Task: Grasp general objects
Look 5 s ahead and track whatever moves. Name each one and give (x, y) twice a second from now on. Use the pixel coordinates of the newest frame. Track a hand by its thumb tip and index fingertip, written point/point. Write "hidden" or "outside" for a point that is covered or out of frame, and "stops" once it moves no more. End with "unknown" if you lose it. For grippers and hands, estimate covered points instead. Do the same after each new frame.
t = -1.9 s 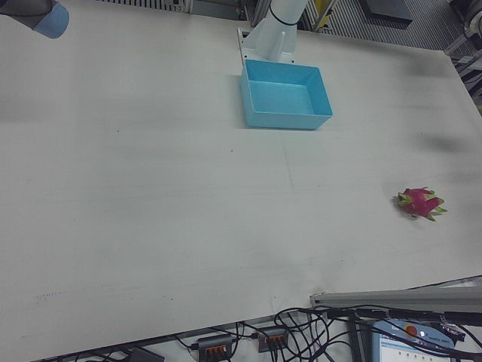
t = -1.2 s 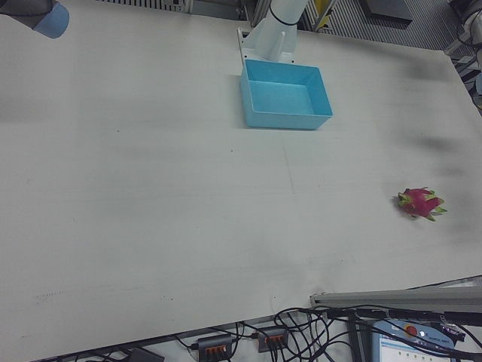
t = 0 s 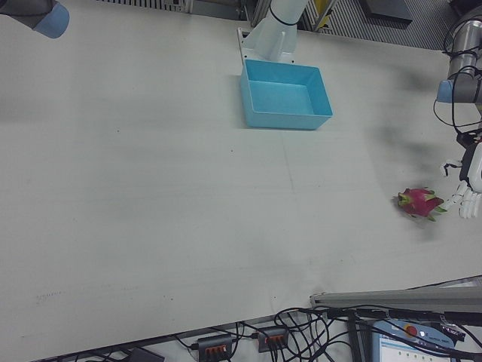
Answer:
white five-fingered robot hand: (444, 176)/(442, 209) (439, 176)/(437, 209) (435, 176)/(434, 208) (436, 175)/(432, 204) (435, 176)/(430, 203) (432, 179)/(428, 208) (429, 182)/(425, 213) (425, 184)/(421, 215) (422, 185)/(417, 216) (418, 186)/(413, 218) (418, 187)/(412, 217)

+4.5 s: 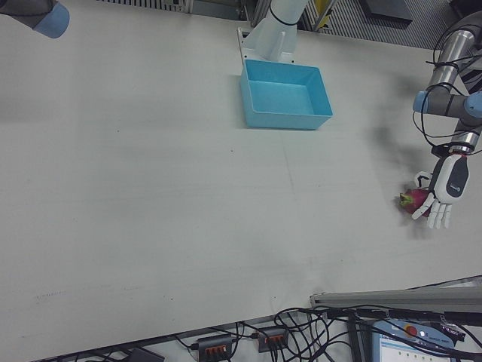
pink dragon fruit: (422, 204) (422, 204) (422, 204) (423, 201) (423, 196) (425, 188) (431, 185) (419, 170) (399, 150) (363, 120) (317, 81)
white five-fingered robot hand: (418, 186)/(413, 218) (418, 187)/(412, 217) (418, 188)/(411, 217) (418, 187)/(410, 212) (416, 180)/(411, 205) (413, 165)/(415, 198) (424, 163)/(423, 193) (419, 151)/(411, 175) (408, 135)/(391, 151) (376, 108)/(354, 116) (332, 74)/(306, 74)

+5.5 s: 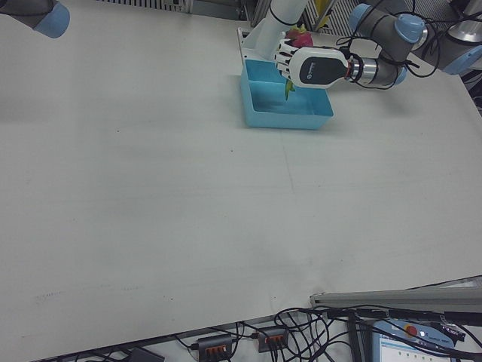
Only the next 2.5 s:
pink dragon fruit: (297, 52) (309, 64) (310, 69) (302, 78) (293, 86) (288, 92)
white five-fingered robot hand: (314, 48)/(290, 40) (325, 61)/(303, 54) (334, 63)/(307, 61) (369, 86)/(349, 94) (403, 110)/(392, 127) (426, 125)/(420, 149)

